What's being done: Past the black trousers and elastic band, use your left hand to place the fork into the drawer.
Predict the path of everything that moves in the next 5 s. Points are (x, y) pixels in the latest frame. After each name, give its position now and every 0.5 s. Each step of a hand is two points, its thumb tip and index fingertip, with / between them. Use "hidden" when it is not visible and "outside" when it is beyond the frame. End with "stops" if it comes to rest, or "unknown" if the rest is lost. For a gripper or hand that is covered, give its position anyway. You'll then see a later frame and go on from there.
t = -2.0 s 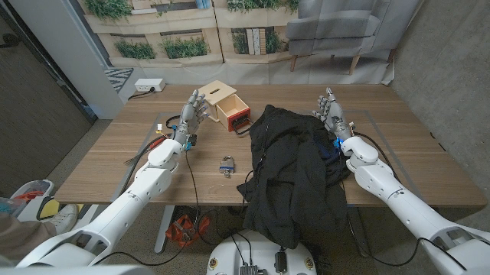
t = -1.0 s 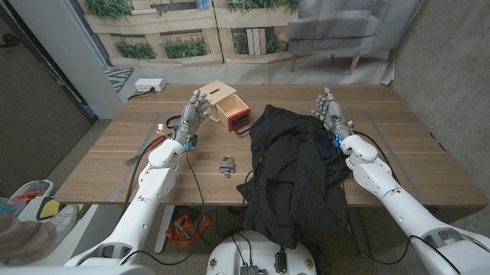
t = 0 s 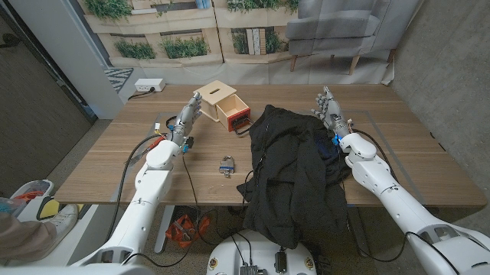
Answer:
left robot hand: (201, 112)/(198, 92) (198, 112)/(196, 92) (197, 111)/(195, 92) (195, 110)/(194, 92) (195, 111)/(197, 92) (191, 111)/(195, 94) (188, 106)/(190, 96) (186, 101)/(184, 98) (187, 100)/(180, 99) (188, 102)/(178, 98) (188, 103)/(176, 97)
right robot hand: (311, 110)/(325, 86) (311, 108)/(324, 86) (312, 107)/(322, 85) (312, 106)/(322, 83) (311, 104)/(321, 81) (309, 101)/(319, 78) (308, 99)/(317, 76) (307, 98)/(316, 75) stops

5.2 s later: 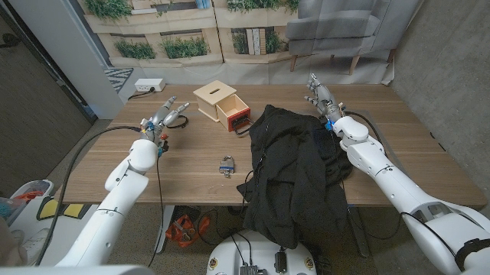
left robot hand: (188, 104)/(175, 97) (189, 108)/(172, 98) (187, 112)/(168, 99) (184, 115)/(164, 100) (181, 116)/(162, 101) (179, 116)/(160, 100) (178, 117)/(158, 100) (176, 117)/(156, 101) (174, 119)/(155, 102) (172, 122)/(155, 104) (171, 125)/(156, 106)
right robot hand: (305, 97)/(312, 73) (305, 96)/(313, 73) (308, 97)/(315, 74) (309, 98)/(316, 74) (311, 98)/(318, 75) (311, 97)/(319, 75) (312, 97)/(320, 74) stops

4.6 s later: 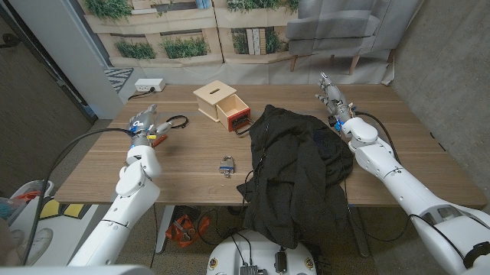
left robot hand: (171, 123)/(155, 104) (171, 126)/(157, 107) (171, 128)/(157, 109) (171, 130)/(158, 110) (170, 132)/(159, 111) (170, 132)/(160, 111) (168, 134)/(160, 113) (167, 135)/(158, 115) (165, 136)/(155, 117) (163, 138)/(153, 119) (161, 140)/(151, 121)
right robot hand: (315, 95)/(322, 73) (316, 96)/(323, 74) (317, 96)/(324, 74) (319, 96)/(327, 74) (321, 97)/(329, 75) stops

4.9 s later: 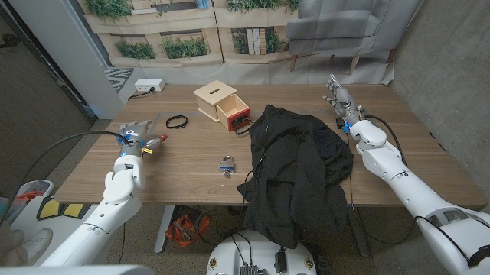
left robot hand: (161, 140)/(151, 121) (160, 142)/(151, 123) (160, 144)/(151, 125) (160, 145)/(152, 127) (161, 146)/(153, 128) (162, 146)/(153, 128) (162, 145)/(155, 128) (163, 144)/(157, 126) (164, 143)/(158, 125) stops
right robot hand: (323, 97)/(332, 75) (322, 97)/(331, 75) (322, 97)/(330, 75) (323, 96)/(331, 74) (323, 96)/(332, 74) (322, 95)/(330, 75) (322, 95)/(329, 74) (325, 94)/(334, 72) (328, 93)/(341, 70) (330, 92)/(347, 68) (333, 90)/(351, 66)

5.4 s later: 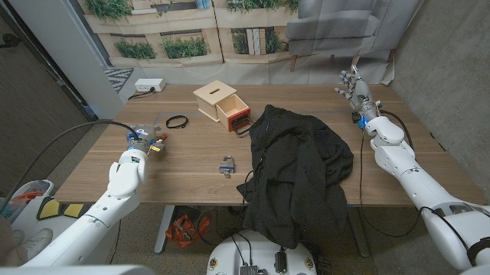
fork with red-brown handle: (147, 149) (147, 149) (147, 149) (147, 149) (146, 148) (146, 147) (146, 147) (147, 147) (148, 147) (150, 144) (153, 141)
left robot hand: (165, 144)/(160, 128) (164, 144)/(160, 130) (163, 144)/(159, 132) (163, 143)/(159, 132) (163, 143)/(159, 132) (163, 143)/(159, 132) (164, 143)/(160, 132) (164, 143)/(161, 130) (164, 141)/(162, 127) (165, 139)/(164, 123) (167, 136)/(166, 118)

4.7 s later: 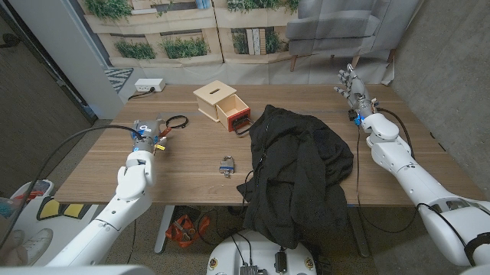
fork with red-brown handle: (152, 143) (154, 139) (155, 135) (157, 131) (158, 126) (160, 121) (163, 116) (167, 113) (172, 108) (177, 105) (181, 102)
left robot hand: (166, 138)/(165, 121) (168, 134)/(167, 116) (169, 131)/(168, 111) (170, 129)/(169, 107) (171, 125)/(170, 101) (173, 120)/(171, 95) (176, 113)/(174, 89) (179, 107)/(178, 84) (185, 102)/(183, 79) (190, 99)/(188, 75) (194, 95)/(191, 72)

